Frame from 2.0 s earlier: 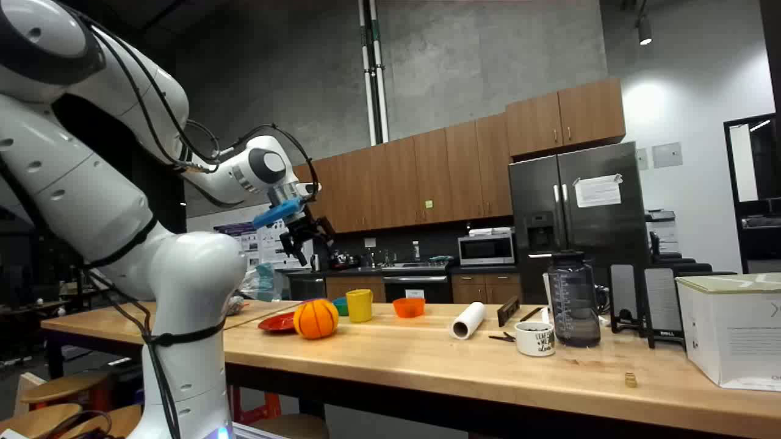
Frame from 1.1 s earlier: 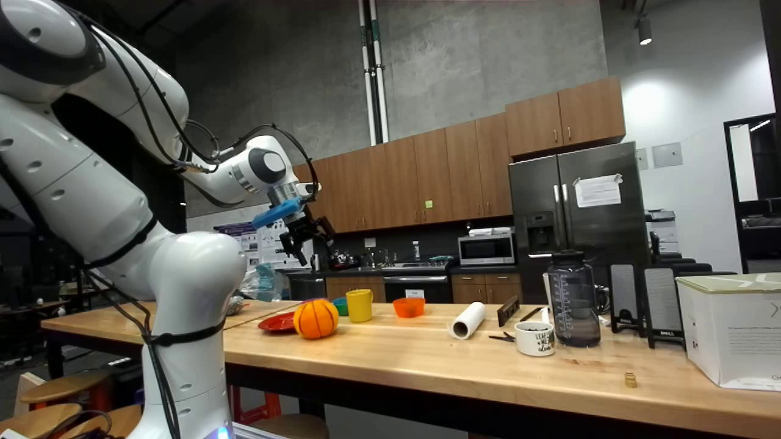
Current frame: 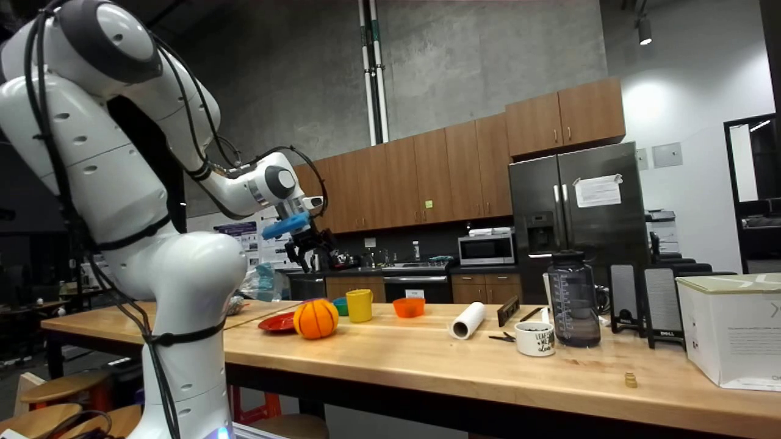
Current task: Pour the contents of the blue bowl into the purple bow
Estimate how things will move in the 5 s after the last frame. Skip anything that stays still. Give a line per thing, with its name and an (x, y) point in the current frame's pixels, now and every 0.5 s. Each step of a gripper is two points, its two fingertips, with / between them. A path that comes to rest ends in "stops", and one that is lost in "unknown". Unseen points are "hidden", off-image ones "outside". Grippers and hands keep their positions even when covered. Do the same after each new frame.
gripper: (335, 266)/(311, 274) (333, 269)/(308, 276) (333, 269)/(309, 276) (330, 270)/(306, 277) (332, 264)/(309, 270) (338, 266)/(316, 270) (346, 273)/(324, 277) (355, 280)/(334, 283) (361, 290)/(341, 292) (362, 298)/(342, 299) (362, 299)/(342, 299)

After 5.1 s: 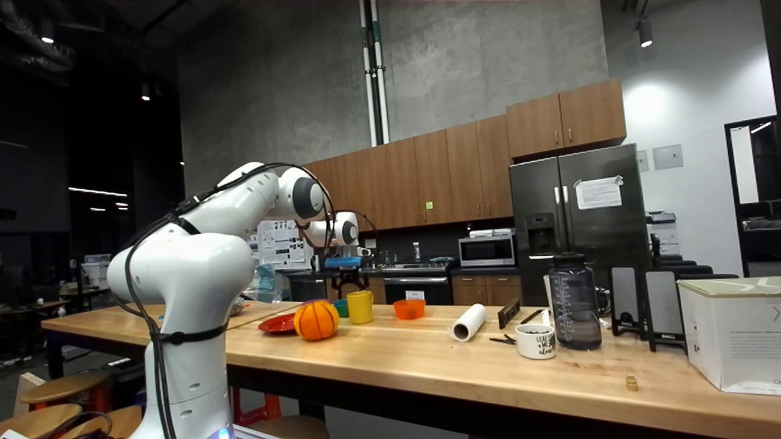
gripper: (362, 299)/(342, 299) (362, 298)/(342, 299) (361, 296)/(341, 297) (361, 296)/(341, 297) (363, 300)/(343, 301) (366, 298)/(346, 299) (369, 299)/(349, 299) (368, 303)/(353, 303) stops

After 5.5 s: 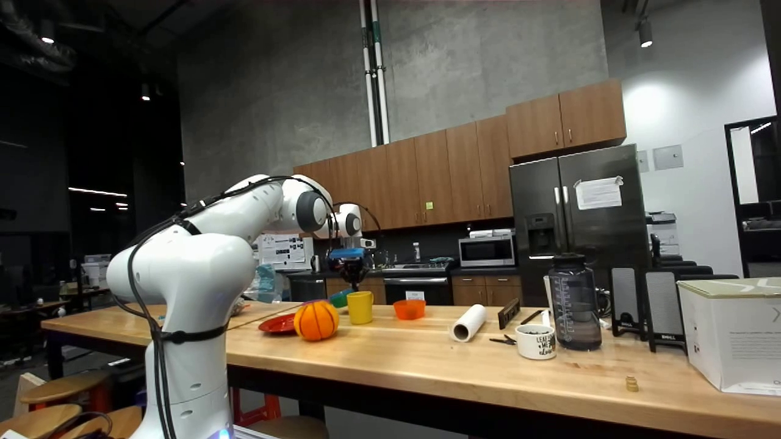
teal bowl: (344, 298) (342, 295) (341, 292) (339, 290) (337, 290) (334, 290) (333, 290) (332, 289) stops
gripper: (357, 292)/(355, 292) (354, 284)/(352, 285) (350, 280)/(349, 280) (348, 281)/(347, 281) (343, 279)/(342, 279) (341, 277)/(340, 278) (340, 276)/(339, 277) (338, 274)/(337, 275) stops

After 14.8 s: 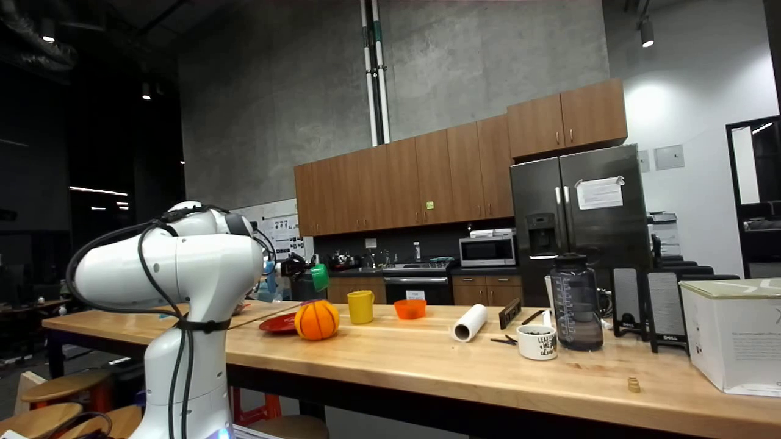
teal bowl: (320, 277) (320, 271) (325, 257) (336, 259) (345, 270) (349, 282) (351, 296) (349, 304) stops
gripper: (316, 264)/(316, 265) (317, 258)/(317, 259) (324, 243)/(324, 244) (341, 245)/(340, 246) (355, 259)/(353, 259) (361, 272)/(360, 272) (365, 289)/(363, 289) (363, 296)/(361, 296) (368, 294)/(360, 293) (373, 284)/(355, 284) (378, 280)/(357, 282)

